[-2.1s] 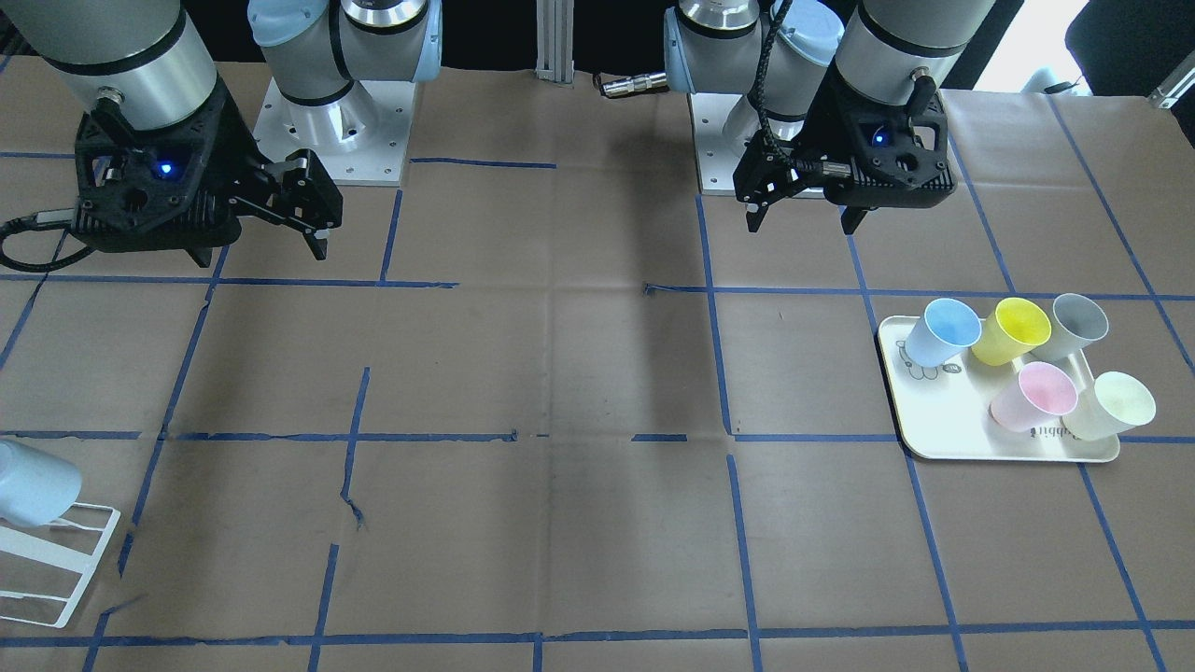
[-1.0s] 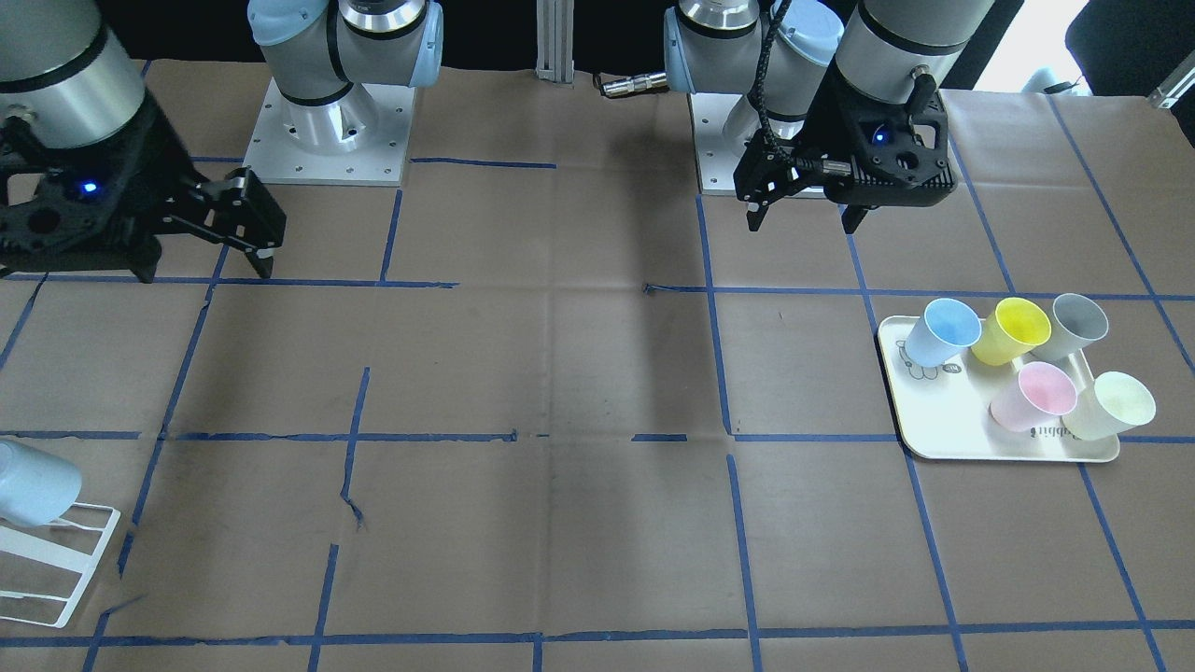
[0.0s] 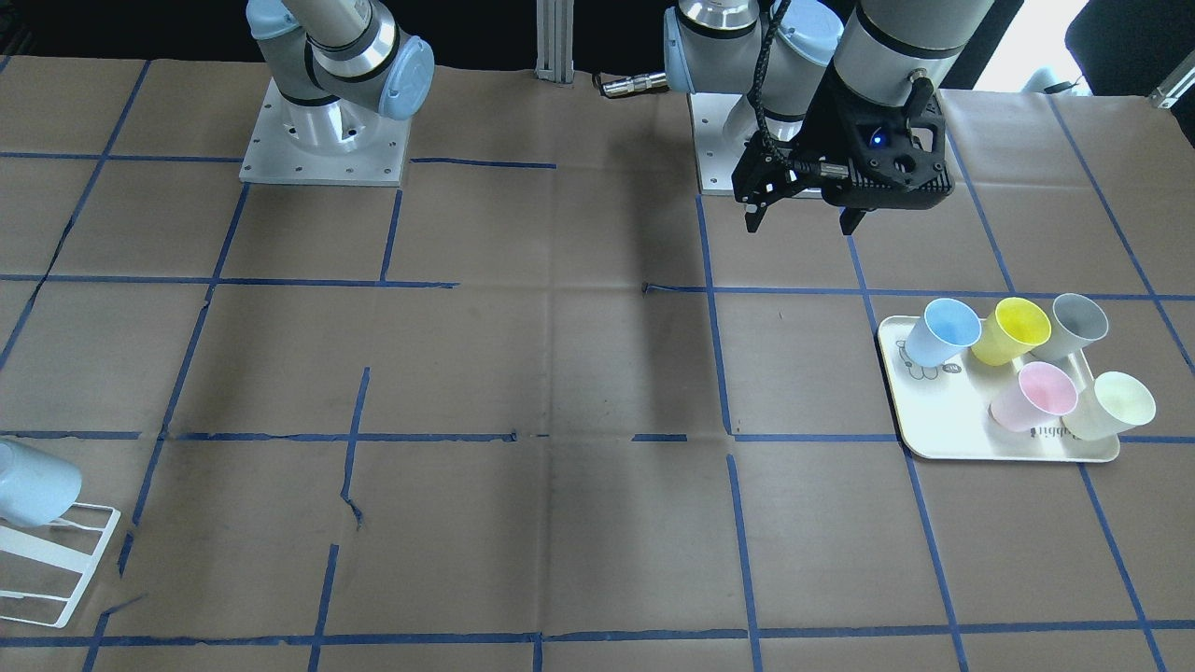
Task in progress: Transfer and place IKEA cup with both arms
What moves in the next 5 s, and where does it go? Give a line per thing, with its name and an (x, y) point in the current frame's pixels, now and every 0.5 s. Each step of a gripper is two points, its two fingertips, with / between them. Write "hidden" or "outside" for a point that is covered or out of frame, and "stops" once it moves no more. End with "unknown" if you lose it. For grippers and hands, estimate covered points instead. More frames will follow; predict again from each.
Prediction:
light blue cup: (32, 482) (32, 482) (32, 482) (32, 483) (30, 490) (22, 476) (6, 446) (92, 380) (200, 305) (323, 236) (452, 168)
robot's left gripper: (840, 229)/(754, 226) (842, 228)/(756, 225) (842, 226)/(756, 224) (841, 227)/(755, 225) (841, 228)/(755, 225) (839, 229)/(753, 227) (839, 233)/(753, 229) (840, 233)/(755, 230) (843, 231)/(757, 228) (828, 230)/(746, 218) (809, 213)/(744, 183)
robot's right gripper: outside (24, 436)/outside (45, 453)/outside (46, 465)/outside (42, 470)/outside (21, 465)/outside outside (35, 350)/outside (199, 267)/(164, 300) (338, 193)/(325, 238) (453, 126)/(443, 177)

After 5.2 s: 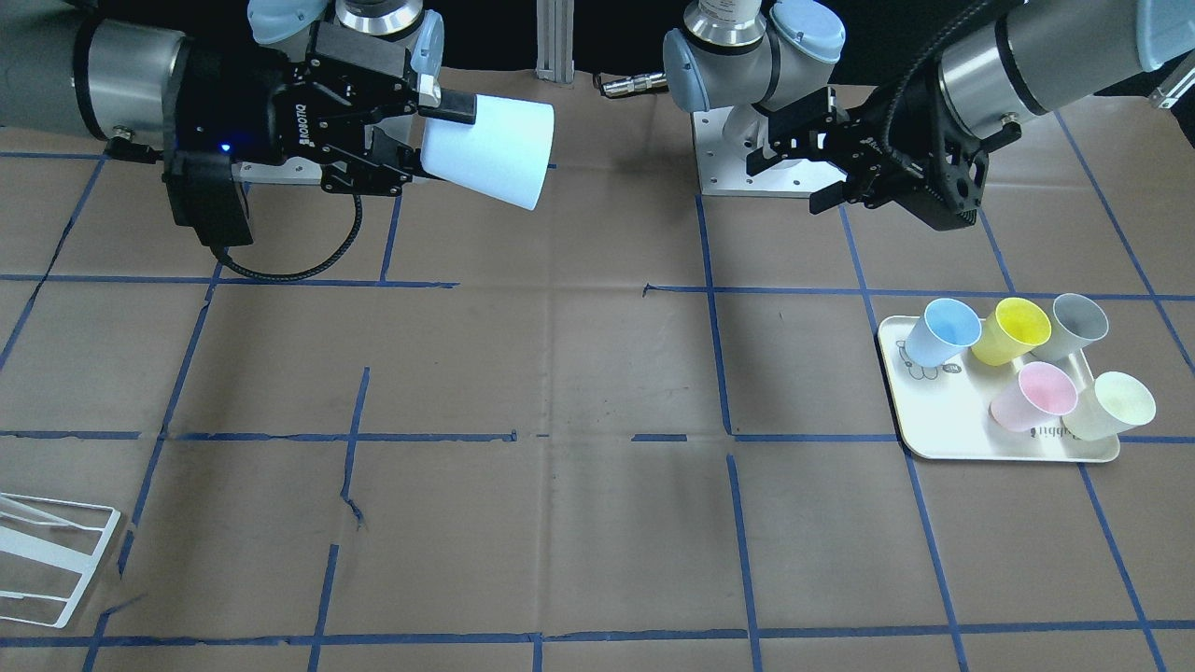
light blue cup: (491, 147) (511, 139) (522, 137) (526, 138) (529, 137) (532, 136) (533, 136) (534, 136) (536, 136) (539, 134) (555, 132)
robot's left gripper: (807, 206)/(750, 171) (801, 195)/(773, 145) (775, 199)/(775, 140) (752, 192)/(769, 131) (722, 185)/(735, 122) (656, 185)/(666, 114) (606, 164)/(613, 85) (580, 136)/(582, 67) (569, 102)/(569, 92) stops
robot's right gripper: (477, 114)/(466, 166) (506, 101)/(494, 154) (510, 100)/(498, 153) (515, 105)/(502, 156) (520, 103)/(507, 155) (522, 102)/(508, 154) (523, 101)/(510, 154) (524, 101)/(512, 155) (524, 101)/(512, 155) (523, 102)/(512, 156) (511, 91)/(496, 167)

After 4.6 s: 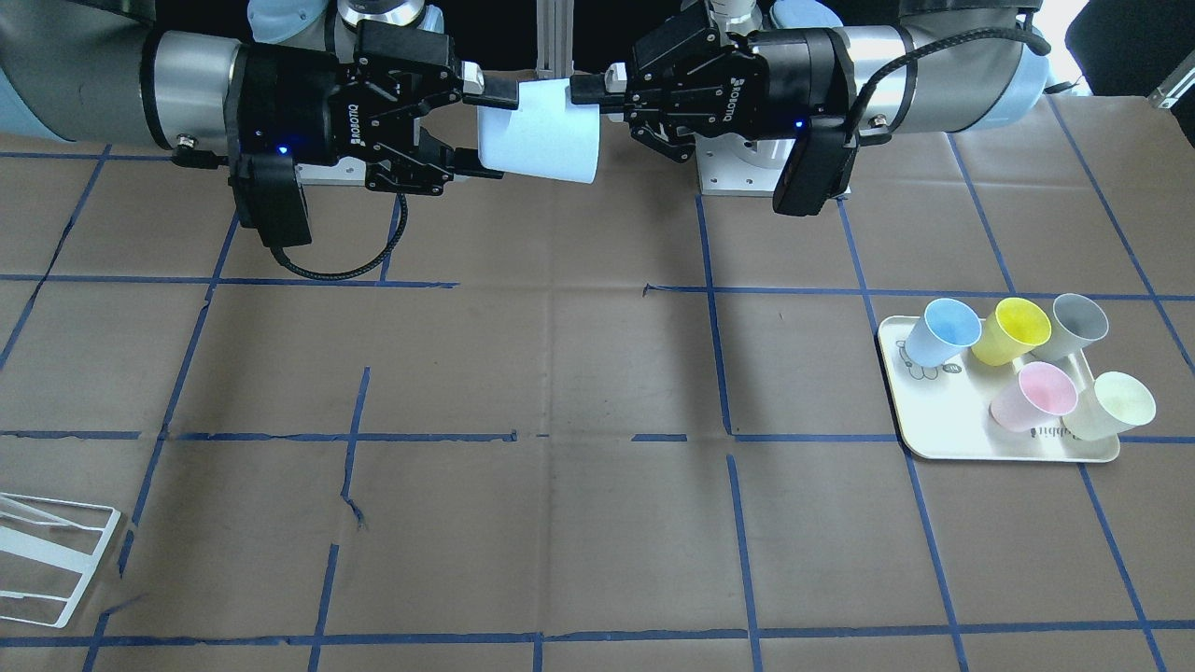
light blue cup: (540, 133) (561, 131) (620, 153) (772, 233) (890, 308) (927, 351) (953, 389) (958, 397) stops
robot's left gripper: (570, 97)/(570, 93) (578, 96)/(578, 93) (625, 117)/(624, 115) (756, 207)/(754, 205) (879, 287)/(877, 287) (959, 359)/(957, 359) (957, 392)/(954, 392) (952, 395)/(950, 395) (943, 398)/(940, 398) (968, 399)/(924, 400) (986, 366)/(913, 365)
robot's right gripper: (520, 97)/(506, 160) (505, 97)/(490, 171) (397, 202)/(361, 254) (237, 341)/(161, 358) (166, 352)/(78, 346) (271, 327)/(179, 312) (318, 315)/(222, 298) (323, 318)/(226, 306) (307, 316)/(207, 306) stops

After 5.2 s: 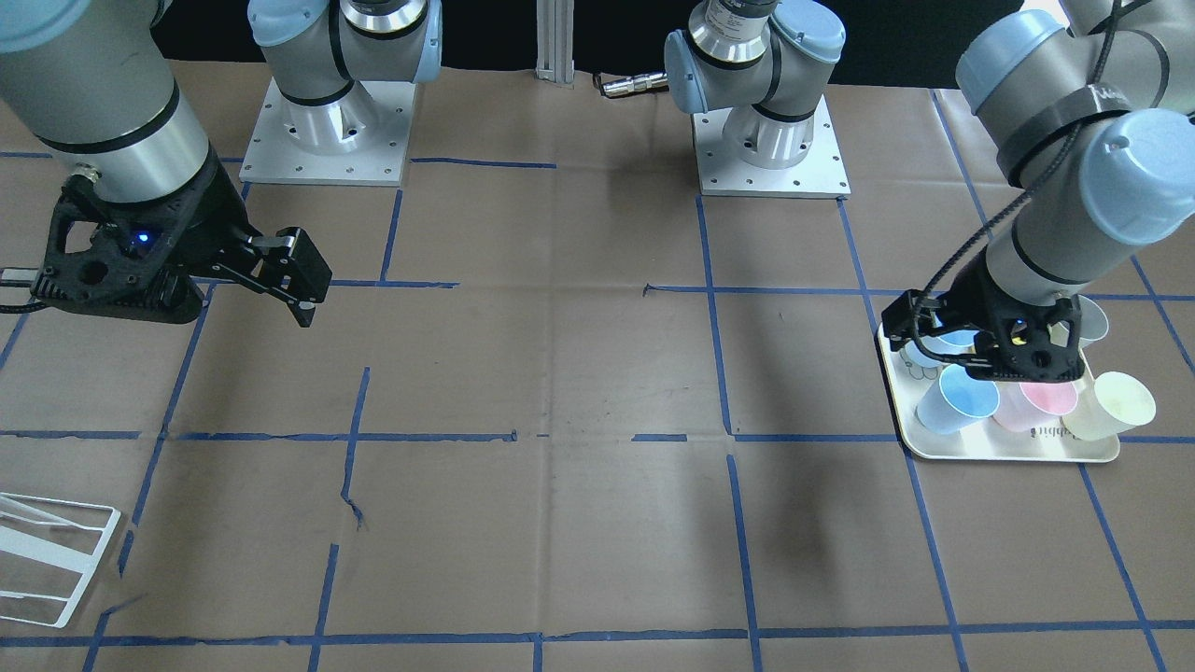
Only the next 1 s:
robot's left gripper: (973, 347)/(896, 345) (885, 280)/(800, 281) (863, 238)/(773, 237)

